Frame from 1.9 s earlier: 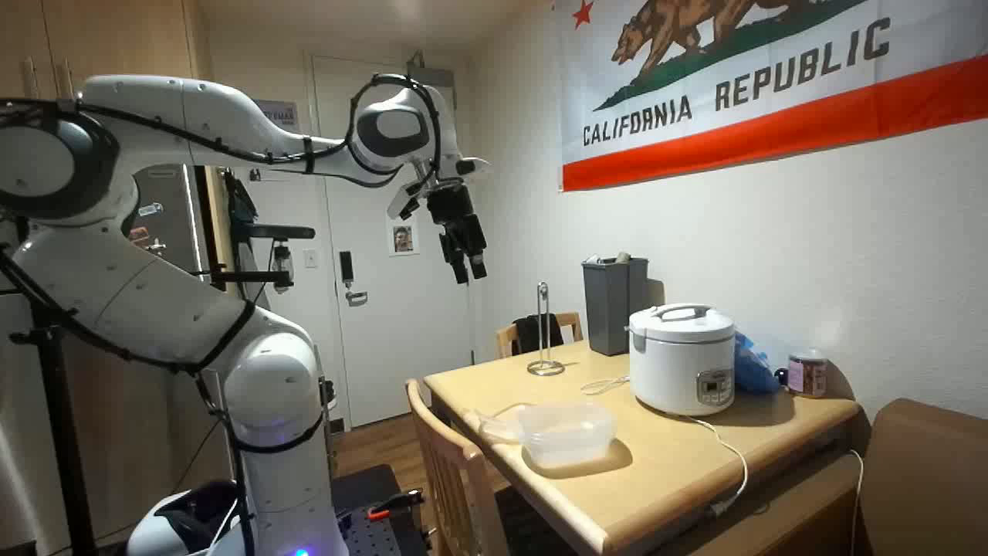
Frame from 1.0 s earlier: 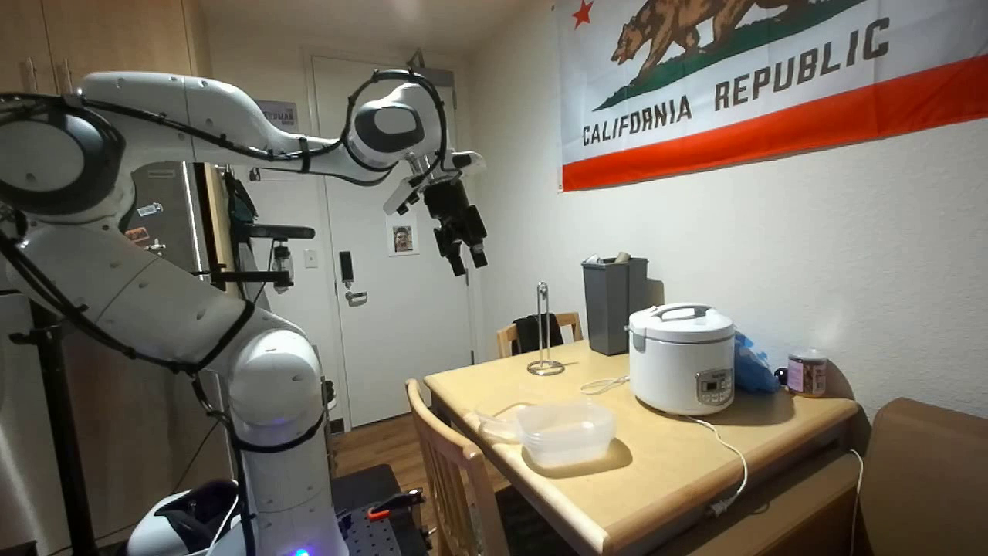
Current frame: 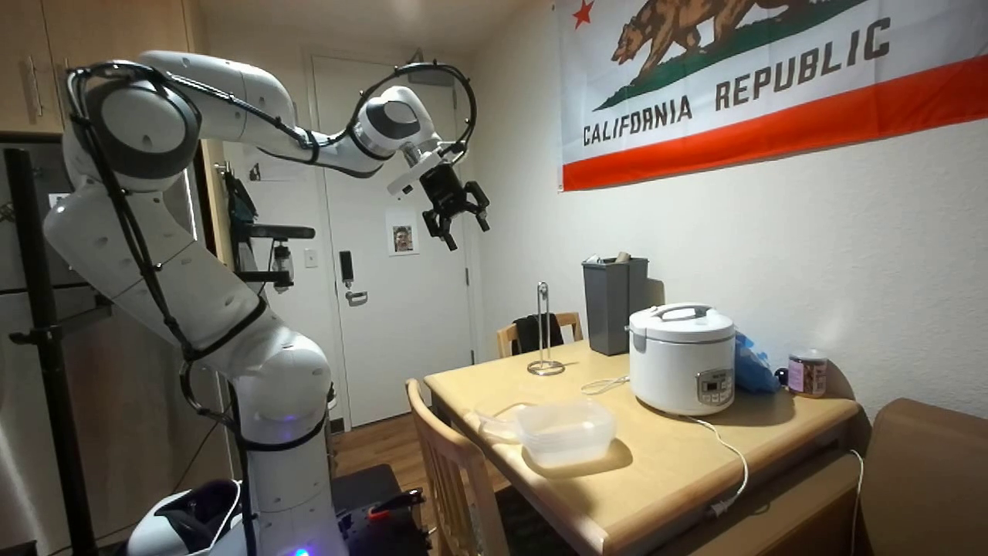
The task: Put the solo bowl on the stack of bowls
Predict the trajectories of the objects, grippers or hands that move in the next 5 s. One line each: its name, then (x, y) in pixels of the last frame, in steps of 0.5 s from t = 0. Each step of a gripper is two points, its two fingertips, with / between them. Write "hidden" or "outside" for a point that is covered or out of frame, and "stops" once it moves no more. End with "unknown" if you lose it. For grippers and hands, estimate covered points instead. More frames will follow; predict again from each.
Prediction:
gripper: (486, 231)/(456, 249) (483, 237)/(452, 251) (479, 274)/(446, 279) (487, 305)/(453, 307) (494, 320)/(461, 324) (493, 315)/(460, 320) (511, 335)/(483, 331) (520, 361)/(493, 354) (521, 362)/(493, 355) (539, 390)/(512, 381) (550, 409)/(524, 399)

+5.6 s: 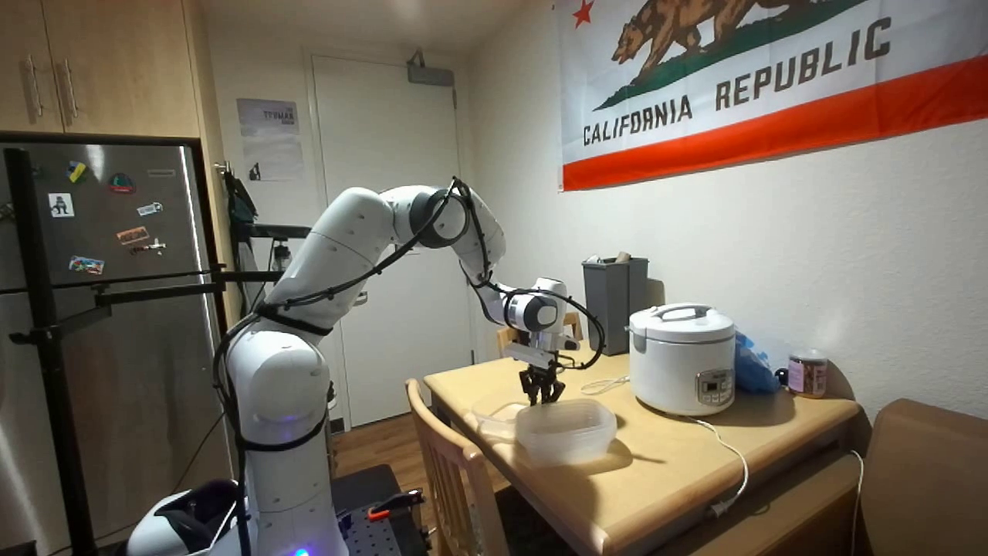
clear plastic bowl: (509, 422) (509, 391) (508, 371) (509, 374) (510, 376) (517, 381) (535, 387) (544, 396) (550, 405) (555, 415) (559, 422)
gripper: (543, 415)/(533, 411) (545, 387)/(543, 387) (543, 368)/(541, 368) (541, 369)/(539, 368) (542, 382)/(541, 381) (542, 382)/(541, 381) (565, 391)/(564, 390) (589, 414)/(588, 413) (599, 423)/(598, 421) (594, 420)/(593, 418) (589, 429)/(586, 425)

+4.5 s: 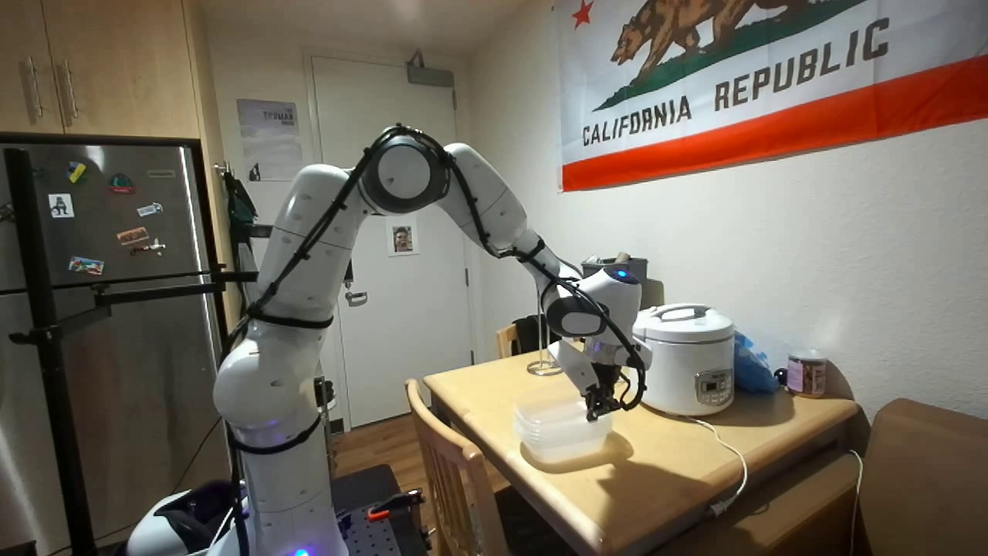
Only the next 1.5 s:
gripper: (593, 421)/(592, 419) (590, 429)/(586, 425) (587, 417)/(572, 399) (574, 388)/(556, 369)

